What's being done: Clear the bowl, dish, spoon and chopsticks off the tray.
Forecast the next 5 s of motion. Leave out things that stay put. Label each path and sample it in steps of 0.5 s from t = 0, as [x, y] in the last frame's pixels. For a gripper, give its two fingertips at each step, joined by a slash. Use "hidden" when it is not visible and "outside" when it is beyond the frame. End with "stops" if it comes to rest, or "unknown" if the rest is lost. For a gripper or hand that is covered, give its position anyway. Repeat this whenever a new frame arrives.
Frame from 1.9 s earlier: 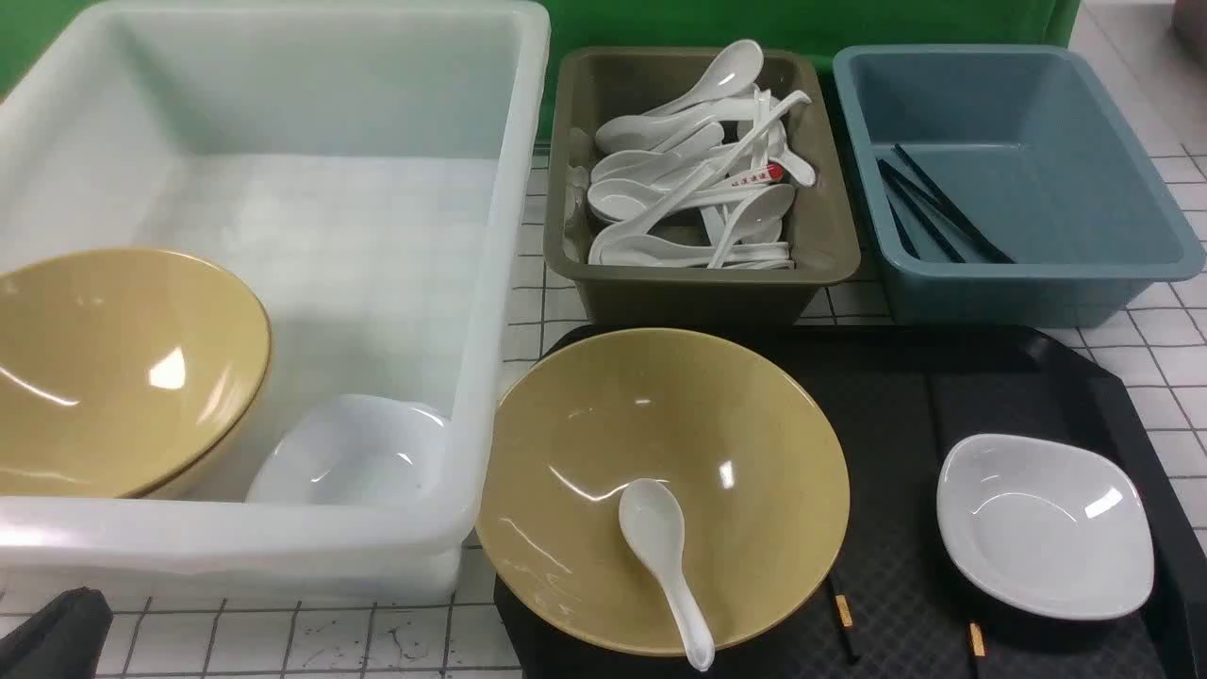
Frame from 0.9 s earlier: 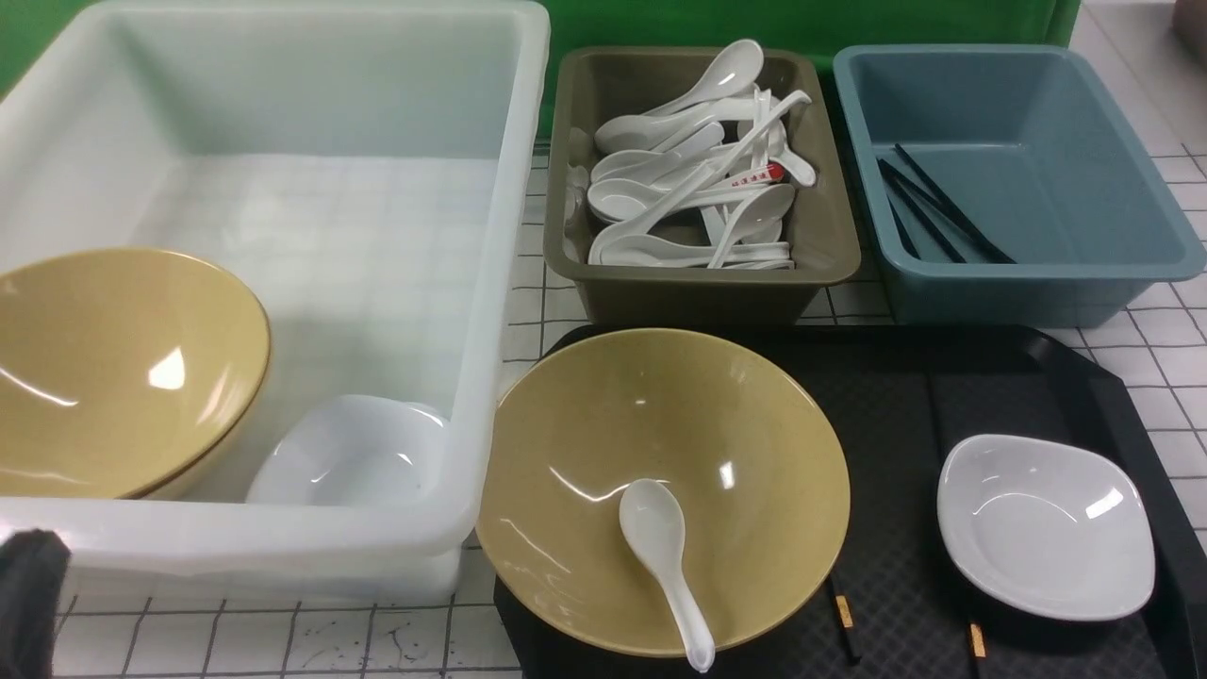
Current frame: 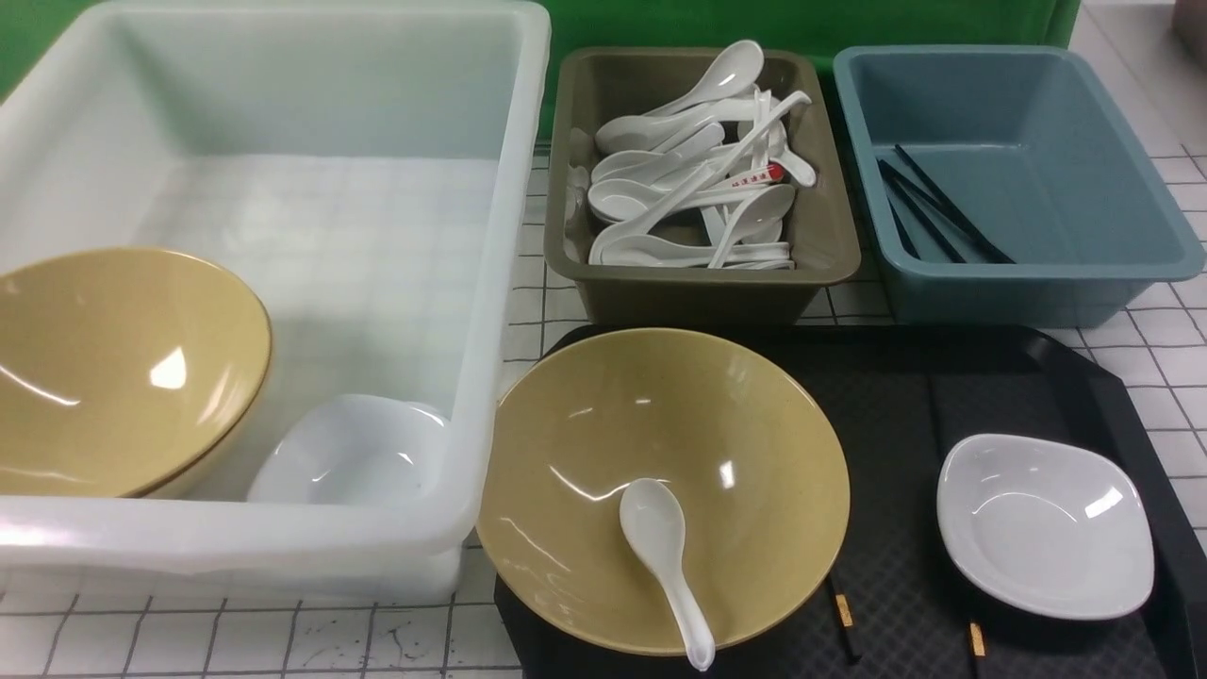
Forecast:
white soup spoon: [662, 560] [662, 560] [662, 560] [666, 581] [669, 508] [685, 292] [694, 162] hidden hidden hidden [649, 170]
large tan bowl: [662, 490] [662, 490] [662, 490] [662, 490] [662, 490] [662, 490] [662, 490] [676, 490] [784, 490] [628, 343] [142, 252]
black chopstick with gold band: [815, 528] [815, 528] [815, 528] [815, 528] [815, 528] [815, 528] [815, 528] [815, 528] hidden [905, 505] [905, 505]
robot's left gripper: outside [437, 268]/[437, 268] [643, 426]/[694, 476] [625, 509]/[662, 550] [706, 442]/[706, 442] [737, 129]/[737, 129] [641, 54]/[679, 82] [589, 317]/[640, 352] [691, 396]/[696, 400] [580, 157]/[582, 157] outside
robot's right gripper: outside outside [1180, 571]/[1186, 568] [1170, 561]/[1176, 558] [1172, 551]/[1178, 548] [1173, 546]/[1179, 542] [1171, 546]/[1178, 542] [1146, 556]/[1154, 552] stops

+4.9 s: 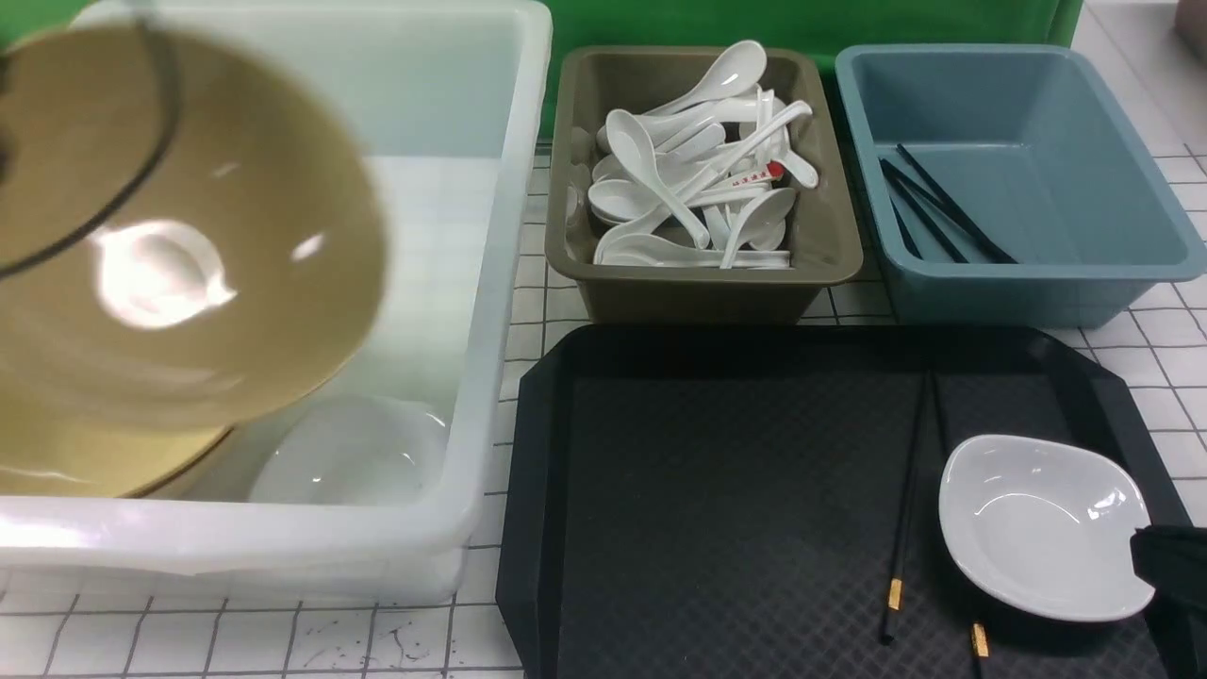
large tan bowl: [166, 230] [47, 339] [94, 362] stops
small white dish: [1045, 526] [1045, 526] [1045, 526] [1028, 498] [1001, 460] [996, 460] [723, 340] [481, 281] [379, 432] [349, 458] [349, 458]
black chopstick with gold band: [905, 505] [905, 505] [905, 505] [905, 505] [905, 507] [905, 511] [996, 522] [1069, 530] stops
black chopstick with gold band: [956, 532] [956, 532] [956, 532] [956, 532] [954, 532] [951, 532] [1023, 539] [1081, 545] stops
robot's left gripper: outside outside outside [288, 154]/[288, 154] [96, 287]/[96, 287] [123, 316]/[124, 316] outside [43, 387]/[44, 387] [53, 416]/[53, 417] [115, 486]/[116, 486] [135, 448]/[135, 449]
robot's right gripper: [1143, 557]/[1150, 553] [1110, 540]/[1158, 534] [1134, 616]/outside [1080, 611]/[1146, 611] [1061, 571]/[1126, 583] [1023, 517]/[1080, 538] [1020, 358]/[1032, 360] [483, 220]/[496, 215] [395, 329]/[444, 292] [933, 449]/[994, 420] [1016, 582]/[1069, 577]

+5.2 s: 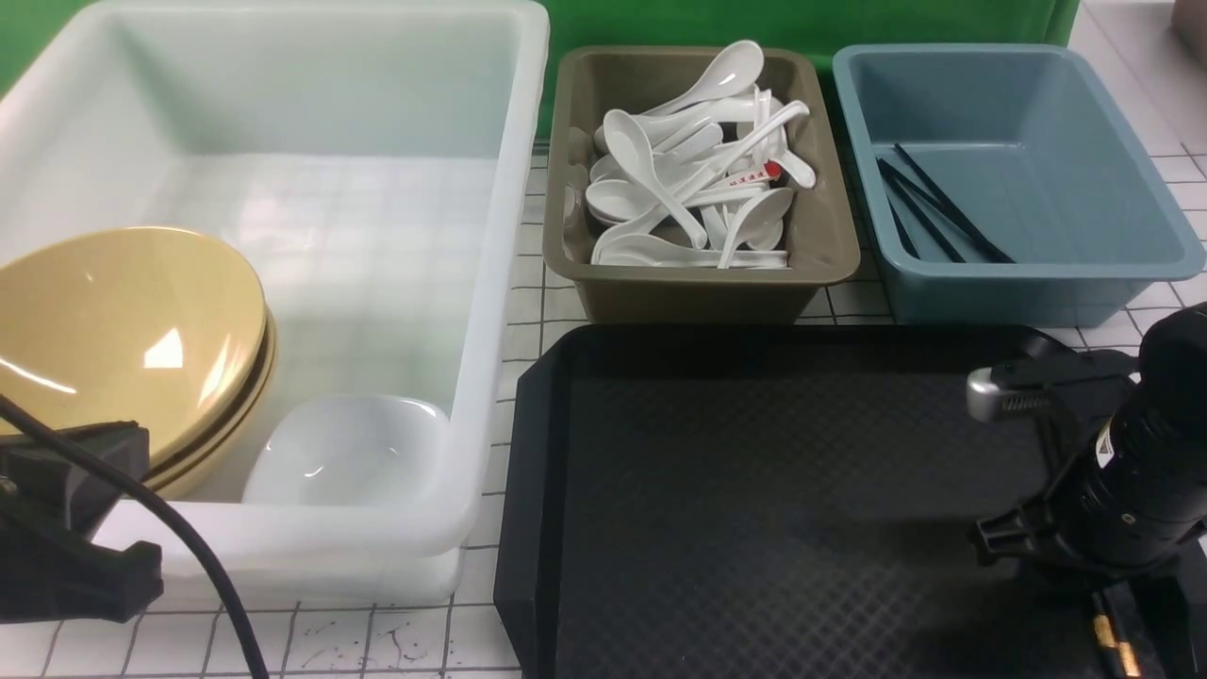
black chopstick with gold band: [1073, 532] [1079, 532] [1033, 526] [1005, 524] [976, 521] [947, 519] [935, 517] [961, 364] [1013, 109] [959, 136] [973, 159]
black chopstick with gold band: [1090, 545] [1099, 545] [1096, 536] [1050, 426] [1004, 317] [958, 208] stops
robot's left gripper: [135, 448]/[135, 448] [135, 448]/[136, 448] [139, 445]/[140, 445] [139, 442]/[140, 442] [141, 437]/[141, 437] [114, 452]/[115, 452] [26, 451]/[27, 451] [23, 447]/[24, 447] [17, 419]/[18, 420] stops
robot's right gripper: [1029, 587]/[1080, 581] [1061, 601]/[1117, 595] [1029, 606]/[1065, 603] [1046, 584]/[1058, 582] [981, 122]/[996, 121] [921, 254]/[977, 251] [927, 485]/[975, 481] [961, 500]/[968, 497] [1010, 4]/[1026, 2] [1106, 64]/[1130, 61] outside

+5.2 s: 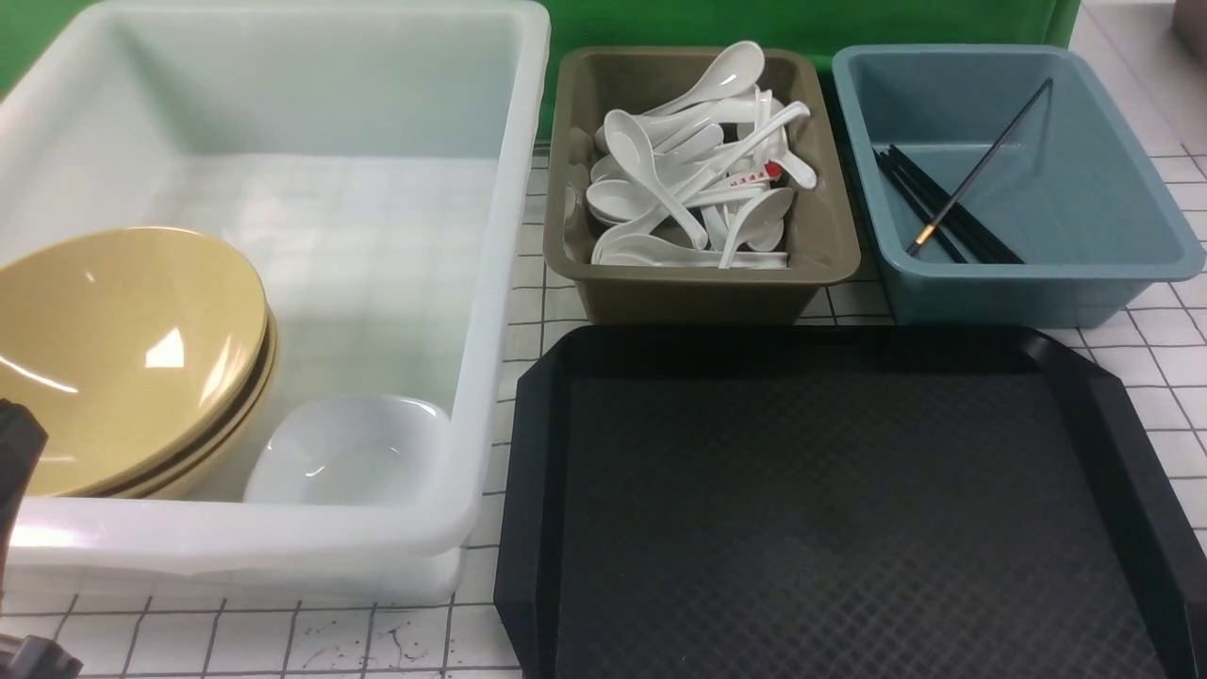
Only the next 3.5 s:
robot's left gripper: [20, 423]/[21, 423] [27, 427]/[27, 427] [27, 427]/[28, 428] [28, 428]/[29, 428] [77, 591]/[77, 591] [89, 617]/[90, 616] stops

